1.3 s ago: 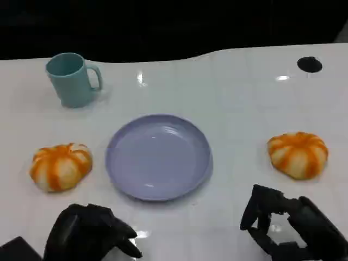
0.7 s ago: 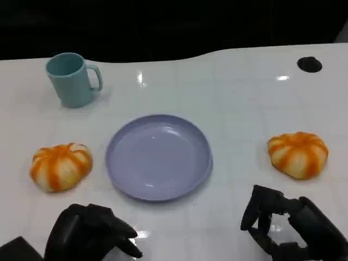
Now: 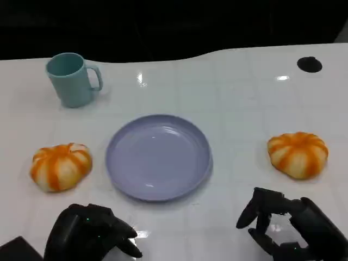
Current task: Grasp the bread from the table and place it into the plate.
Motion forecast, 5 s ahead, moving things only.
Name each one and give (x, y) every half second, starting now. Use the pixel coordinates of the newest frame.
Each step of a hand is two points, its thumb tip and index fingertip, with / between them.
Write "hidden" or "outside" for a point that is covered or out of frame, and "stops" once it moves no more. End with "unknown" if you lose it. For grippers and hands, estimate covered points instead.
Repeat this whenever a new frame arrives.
orange-striped round bread: (298, 156) (298, 156) (298, 156) (298, 156) (299, 156) (299, 156) (299, 156) (296, 156) (290, 155) (280, 154) (246, 151)
right black robot hand: (249, 230)/(238, 227) (256, 210)/(236, 181) (279, 196)/(259, 152) (287, 193)/(268, 139) (292, 193)/(273, 138) (294, 190)/(275, 139) (295, 187)/(278, 140) (293, 183)/(277, 143) (286, 180)/(272, 149) (276, 178)/(263, 153) (246, 176)/(232, 153)

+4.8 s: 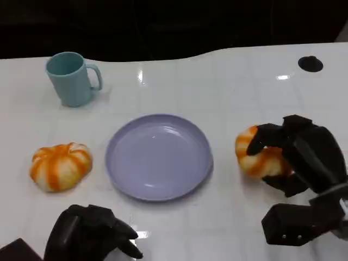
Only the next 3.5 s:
orange-striped round bread: (264, 152) (219, 149) (188, 145) (165, 165) stops
right black robot hand: (263, 178)/(249, 153) (220, 173)/(207, 152) (189, 169)/(176, 146) (172, 165)/(151, 125) (190, 181)/(167, 137) (216, 190)/(200, 170) (246, 202)/(239, 200) (254, 222)/(247, 221)

